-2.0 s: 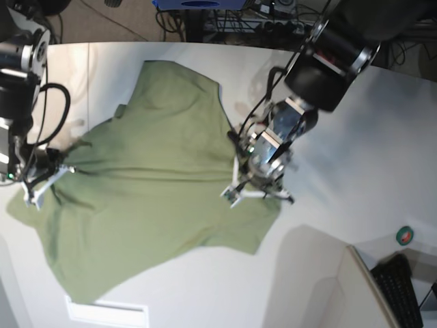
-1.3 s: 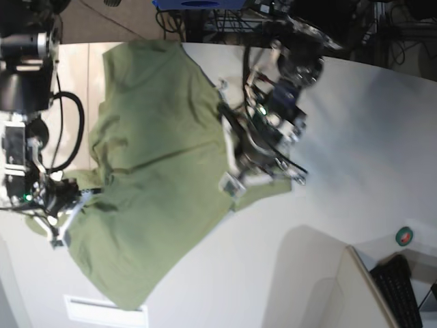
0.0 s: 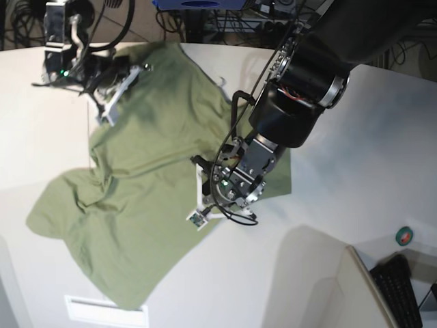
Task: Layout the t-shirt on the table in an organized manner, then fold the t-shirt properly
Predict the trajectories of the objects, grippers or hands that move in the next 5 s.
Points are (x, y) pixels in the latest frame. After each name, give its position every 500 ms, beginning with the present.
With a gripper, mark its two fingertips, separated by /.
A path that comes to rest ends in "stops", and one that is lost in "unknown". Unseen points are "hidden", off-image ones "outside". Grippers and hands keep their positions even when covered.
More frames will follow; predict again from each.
green t-shirt: (150, 176) (176, 167) (166, 167) (163, 167) (153, 173) (163, 183) stops
robot's left gripper: (214, 187)/(214, 187) (233, 136)/(233, 136) (212, 175)/(212, 175) (222, 222)/(222, 222) (222, 197)/(222, 197) (257, 153)/(257, 153) (260, 159)/(260, 159) (347, 173)/(347, 173) (368, 158)/(339, 177) (329, 175)/(306, 199) (312, 184)/(287, 207)
robot's right gripper: (128, 81)/(128, 81) (83, 134)/(83, 134) (62, 182)/(62, 182) (102, 133)/(102, 133) (129, 98)/(129, 98) (67, 138)/(67, 138) (57, 178)/(57, 178) (38, 145)/(38, 145) (54, 116)/(35, 106) (56, 103)/(37, 94) (49, 97)/(31, 87)

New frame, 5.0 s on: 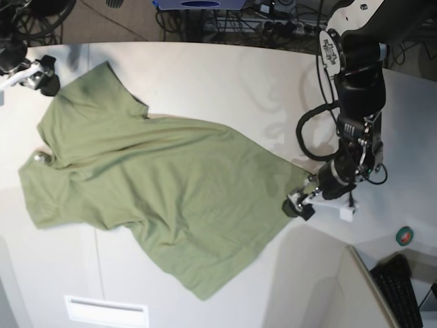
green t-shirt: (164, 183) (164, 183) (171, 177) (175, 174) (171, 170) (147, 204) (110, 296) (122, 273) (145, 220) (169, 168) (169, 164)
robot's left gripper: (312, 184)/(287, 207) (297, 182)/(296, 182) (313, 160)/(312, 160) (313, 159)/(313, 159) (315, 150)/(315, 151) (302, 246)/(301, 247) outside (289, 322)/(288, 322) (286, 191)/(286, 191) (315, 134)/(314, 134) (317, 151)/(316, 151)
robot's right gripper: (49, 97)/(31, 87) (59, 87)/(44, 76) (67, 105)/(53, 93) (95, 97)/(79, 87) (65, 68)/(65, 68) outside outside outside (22, 136)/(22, 136) (37, 93)/(37, 93) (34, 106)/(33, 105)

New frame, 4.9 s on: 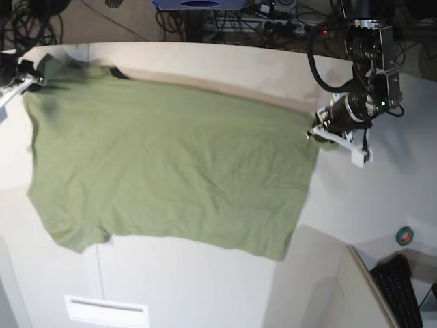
green t-shirt: (169, 159) (167, 182) (167, 187) (167, 189) (167, 190) (167, 190) (167, 190) (167, 190) (167, 190) (166, 187) (163, 195)
robot's left gripper: (317, 137)/(316, 137) (315, 168)/(314, 168) (302, 186)/(302, 186) (303, 198)/(302, 199) (297, 197)/(297, 197) (314, 192)/(282, 211) (345, 151)/(326, 179) (324, 162)/(307, 190) (307, 169)/(298, 181) (301, 174)/(300, 174) (311, 198)/(311, 199)
robot's right gripper: (36, 91)/(35, 91) (44, 142)/(43, 142) (51, 158)/(51, 158) (51, 168)/(51, 168) (54, 165)/(54, 164) (55, 169)/(39, 161) (18, 139)/(5, 115) (42, 123)/(36, 97) (39, 138)/(39, 113) (34, 126)/(33, 125) (5, 161)/(5, 160)

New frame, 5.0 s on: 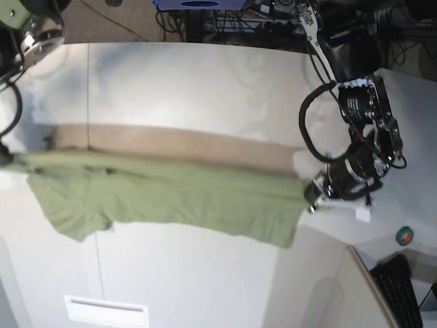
green t-shirt: (163, 195) (170, 166) (178, 136) (184, 116) (185, 114) (186, 113) (186, 113) (186, 113) (186, 113) (188, 113) (191, 111)
robot's left gripper: (311, 198)/(311, 199) (311, 145)/(310, 146) (331, 95)/(330, 96) (331, 81)/(330, 81) (344, 70)/(322, 94) (398, 107)/(380, 137) (374, 155)/(347, 178) (372, 141)/(347, 164) (373, 141)/(348, 165) (374, 147)/(349, 170) (374, 146)/(349, 170)
robot's right gripper: (5, 161)/(5, 160) (15, 121)/(15, 120) (27, 77)/(27, 76) (33, 71)/(33, 70) (32, 75)/(25, 56) (15, 163)/(1, 148) (51, 172)/(33, 162) (60, 165)/(42, 158) (54, 158)/(53, 158) (63, 155)/(62, 155) (77, 121)/(70, 118)

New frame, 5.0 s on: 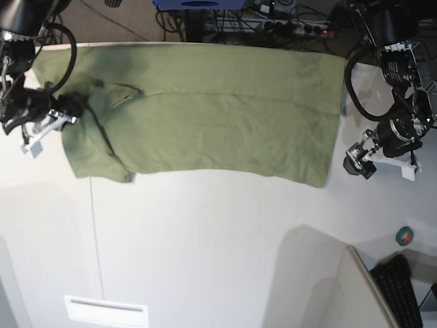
green t-shirt: (191, 111) (191, 111) (191, 111) (191, 111) (191, 111) (191, 111) (191, 111) (190, 118) (189, 129) (188, 140) (184, 132)
robot's left gripper: (374, 146)/(349, 170) (374, 147)/(349, 170) (381, 146)/(355, 169) (381, 147)/(356, 171) (356, 180)/(325, 198) (338, 183)/(305, 194) (332, 180)/(310, 186) (309, 187)/(308, 188) (325, 216)/(324, 217) (320, 203)/(319, 203) (317, 186)/(316, 186)
robot's right gripper: (77, 121)/(70, 118) (69, 190)/(44, 178) (77, 177)/(63, 172) (86, 177)/(80, 175) (81, 175)/(80, 175) (80, 175)/(80, 175) (80, 175)/(79, 175) (80, 180)/(79, 179) (66, 208)/(66, 208) (72, 208)/(71, 208) (60, 175)/(59, 175)

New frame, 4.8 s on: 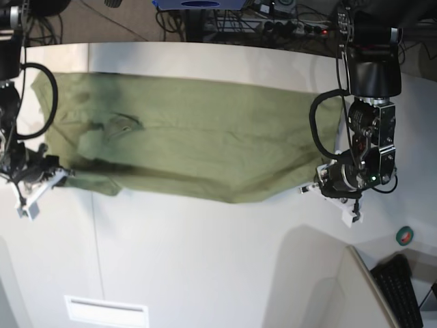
green t-shirt: (186, 137) (182, 126) (180, 117) (180, 113) (181, 109) (181, 105) (180, 102) stops
robot's left gripper: (318, 186)/(317, 187) (324, 178)/(323, 179) (320, 162)/(319, 162) (331, 162)/(330, 162) (329, 150)/(328, 150) (331, 159)/(330, 159) (331, 137)/(330, 137) (330, 136)/(329, 137) (363, 143)/(336, 155) (304, 151)/(304, 151) (293, 131)/(293, 131)
robot's right gripper: (62, 187)/(62, 187) (50, 162)/(50, 161) (58, 127)/(57, 127) (61, 110)/(60, 110) (63, 106)/(62, 106) (54, 106)/(53, 105) (58, 90)/(57, 89) (60, 80)/(60, 80) (70, 84)/(56, 80) (43, 114)/(40, 112) (87, 73)/(87, 73)

